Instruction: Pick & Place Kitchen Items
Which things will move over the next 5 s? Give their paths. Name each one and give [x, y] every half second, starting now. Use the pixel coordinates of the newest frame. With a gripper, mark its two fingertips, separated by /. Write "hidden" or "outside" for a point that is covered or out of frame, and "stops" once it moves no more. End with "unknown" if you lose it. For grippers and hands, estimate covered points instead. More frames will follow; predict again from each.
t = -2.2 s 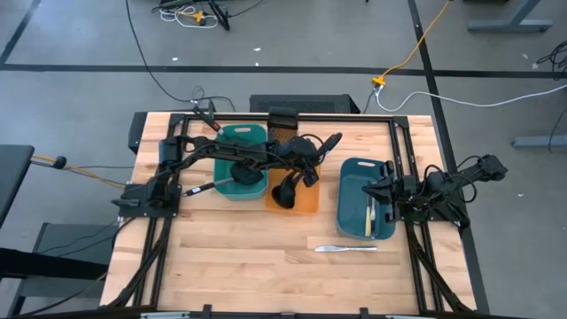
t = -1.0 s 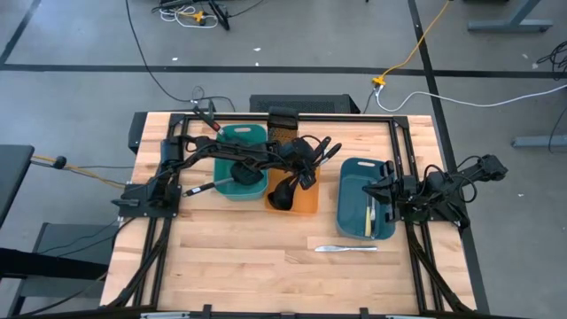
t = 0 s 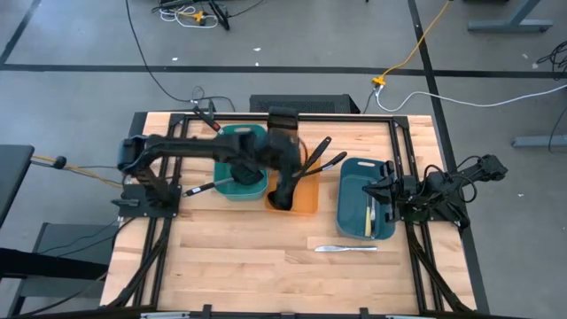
blue plastic bin: [366, 198] [366, 198] [366, 198] [367, 198] [369, 197] [371, 196] [372, 196] [372, 196] [373, 191] [374, 184] [374, 184]
robot's left gripper: [305, 165]/[305, 168] [296, 224]/[296, 225] [258, 195]/[258, 195] [256, 201]/[255, 202] stops
robot's right gripper: [363, 189]/[363, 187] [364, 189]/[364, 188] [364, 187]/[364, 186] [353, 216]/[353, 216] [351, 266]/[350, 266] [337, 259]/[337, 259] [334, 254]/[334, 254] [351, 265]/[351, 265] [376, 239]/[376, 238] [372, 233]/[373, 232] [353, 258]/[353, 255]

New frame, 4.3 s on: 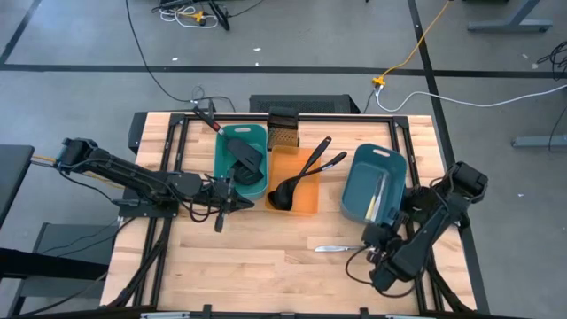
silver table knife: [346, 248] [346, 248] [346, 248] [346, 248] [346, 248] [346, 249] [337, 255] [319, 264] [309, 261] [304, 256] [306, 256]
robot's left gripper: [255, 205]/[255, 206] [255, 205]/[255, 206] [254, 207]/[254, 208] [254, 207]/[254, 208] [254, 207]/[254, 208] [254, 207]/[254, 208] [254, 207]/[254, 208] [254, 207]/[254, 208] [254, 209]/[254, 210] [253, 218]/[253, 219] [279, 242]/[278, 243]
robot's right gripper: [378, 226]/[378, 226] [355, 257]/[355, 256] [355, 261]/[354, 251] [356, 256]/[356, 247] [352, 252]/[352, 243] [352, 256]/[352, 248] [345, 257]/[344, 251] [318, 264]/[318, 262] [304, 258]/[304, 257] [305, 258]/[305, 256] [326, 283]/[327, 269]

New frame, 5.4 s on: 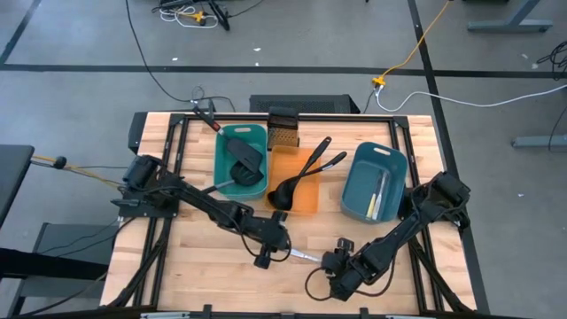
robot's left gripper: [290, 249]/[290, 250] [290, 249]/[290, 250] [290, 249]/[290, 250] [289, 251]/[288, 254] [289, 247]/[285, 260] stops
robot's right gripper: [327, 280]/[329, 265] [325, 269]/[328, 255] [323, 267]/[325, 258] [324, 264]/[325, 259] [322, 264]/[323, 260] [315, 262]/[316, 258] [313, 260]/[313, 258] [311, 263]/[311, 260] [309, 268]/[310, 257] [314, 269]/[315, 259] [315, 265]/[315, 263]

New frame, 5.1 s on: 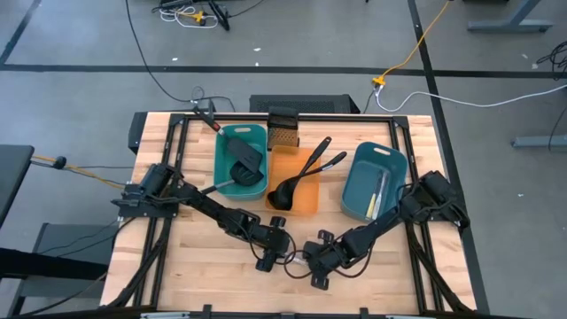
robot's left gripper: [284, 248]/[281, 259] [284, 250]/[280, 261] [278, 249]/[274, 260] [276, 249]/[275, 252] [276, 251]/[276, 252] [282, 249]/[282, 249] [286, 242]/[286, 243] [290, 243]/[290, 243] [293, 238]/[293, 238] [286, 242]/[286, 243] [281, 255]/[281, 255]
robot's right gripper: [314, 265]/[314, 264] [313, 265]/[314, 264] [312, 262]/[312, 261] [311, 259]/[311, 259] [310, 262]/[310, 260] [319, 277]/[321, 268] [322, 274]/[325, 262] [313, 276]/[313, 274] [319, 284]/[319, 283] [320, 280]/[320, 279] [321, 273]/[321, 272]

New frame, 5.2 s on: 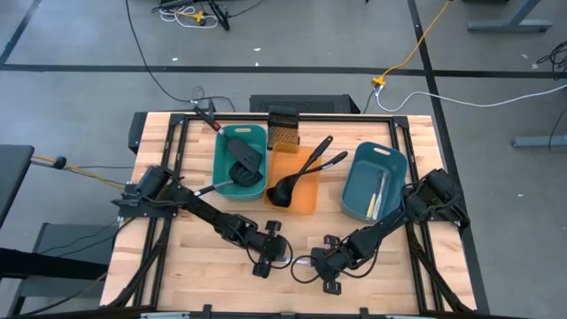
robot's right gripper: [320, 271]/[320, 270] [317, 271]/[317, 270] [323, 265]/[324, 254] [323, 269]/[324, 255] [324, 268]/[325, 256] [326, 264]/[326, 259] [323, 264]/[323, 259] stops

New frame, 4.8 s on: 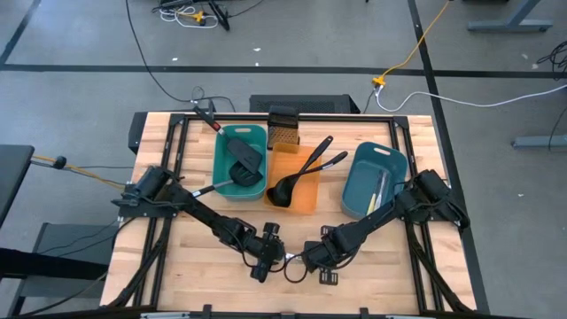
robot's left gripper: [279, 248]/[276, 260] [280, 247]/[279, 254] [281, 252]/[281, 252] [280, 252]/[280, 252] [281, 253]/[281, 253] [281, 254]/[281, 254] [282, 254]/[282, 255] [275, 250]/[274, 256] [267, 250]/[264, 261] [265, 253]/[261, 263] [262, 255]/[259, 266]

